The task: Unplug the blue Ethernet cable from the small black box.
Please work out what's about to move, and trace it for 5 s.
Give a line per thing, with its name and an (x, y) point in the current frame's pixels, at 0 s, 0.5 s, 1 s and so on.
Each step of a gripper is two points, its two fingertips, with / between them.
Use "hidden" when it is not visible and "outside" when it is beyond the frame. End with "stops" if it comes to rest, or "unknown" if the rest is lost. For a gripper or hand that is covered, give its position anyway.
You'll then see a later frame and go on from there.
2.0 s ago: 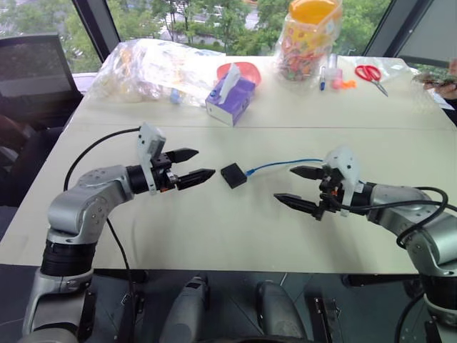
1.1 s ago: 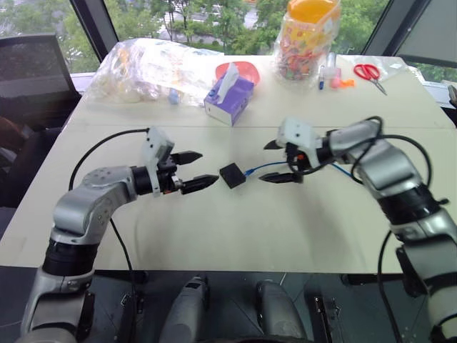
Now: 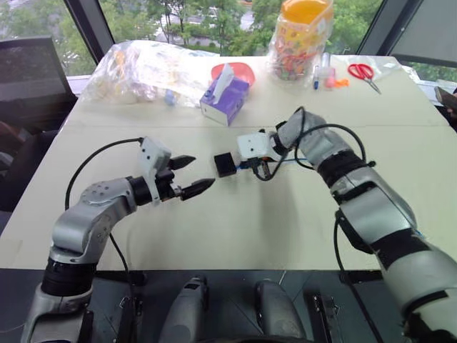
small black box: (225, 164) (225, 159) (224, 154) (224, 157) (222, 166) (222, 167) (224, 168) (224, 169) stops
blue Ethernet cable: (333, 167) (332, 174) (330, 182) (331, 184) (333, 182) (331, 183) stops
left gripper: (196, 158)/(216, 179) (207, 153)/(219, 168) (218, 148)/(222, 156) (222, 151)/(223, 157) (218, 160)/(218, 168) (218, 159)/(219, 168) (219, 159)/(221, 169) (219, 160)/(220, 170) stops
right gripper: (241, 163)/(241, 167) (242, 158)/(241, 163) (242, 152)/(242, 158) (246, 152)/(245, 167) (253, 156)/(249, 190) (243, 160)/(242, 175) (239, 167)/(238, 180) (240, 169)/(238, 182) (241, 171)/(238, 185) (242, 174)/(239, 182) (241, 175)/(239, 183)

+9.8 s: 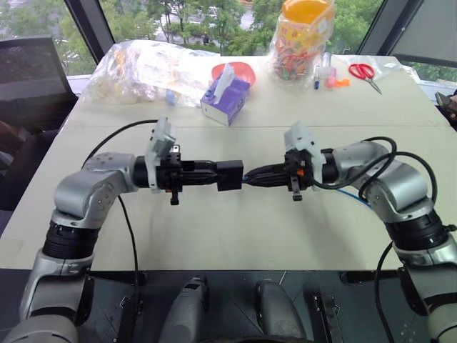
small black box: (230, 175) (222, 167) (224, 167) (226, 166) (227, 165) (228, 166) (229, 167) (228, 168) stops
blue Ethernet cable: (336, 189) (329, 189) (330, 189) (331, 189) (332, 190) (332, 190) (333, 191) (331, 192) (330, 192) (342, 190) (365, 185)
left gripper: (226, 168)/(227, 177) (217, 159)/(218, 169) (219, 158)/(221, 168) (221, 158)/(223, 168) (221, 157)/(224, 167) (223, 158)/(225, 169) (224, 159)/(226, 170) (223, 159)/(225, 171) stops
right gripper: (244, 176)/(243, 181) (266, 159)/(259, 182) (258, 161)/(253, 180) (250, 163)/(246, 179) (244, 167)/(241, 174) (244, 166)/(240, 179) (243, 164)/(239, 183) (243, 169)/(240, 179) (243, 171)/(241, 177) (258, 164)/(256, 169) (285, 149)/(283, 153)

